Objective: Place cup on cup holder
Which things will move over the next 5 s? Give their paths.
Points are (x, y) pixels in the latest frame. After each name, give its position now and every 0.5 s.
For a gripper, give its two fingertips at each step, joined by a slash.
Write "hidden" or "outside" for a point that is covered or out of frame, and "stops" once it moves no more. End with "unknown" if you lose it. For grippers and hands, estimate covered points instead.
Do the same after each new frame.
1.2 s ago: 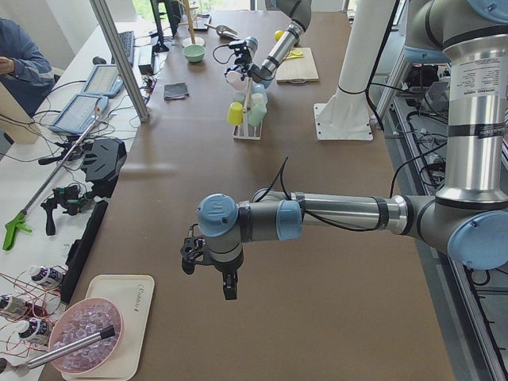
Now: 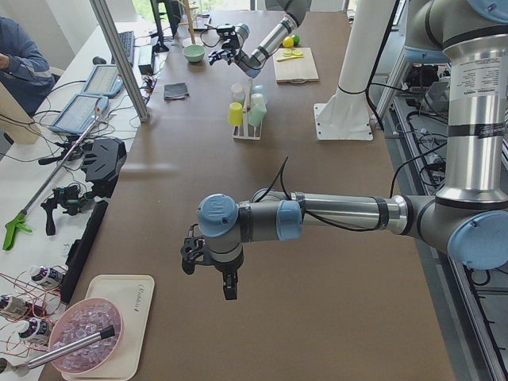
robot's right gripper: (221, 62)/(205, 62) (192, 53)/(180, 50) (186, 59)/(179, 53) (199, 55)/(196, 47) (212, 31)/(211, 21) (228, 11)/(228, 2) (245, 7)/(247, 0) (253, 8)/(255, 2) stops

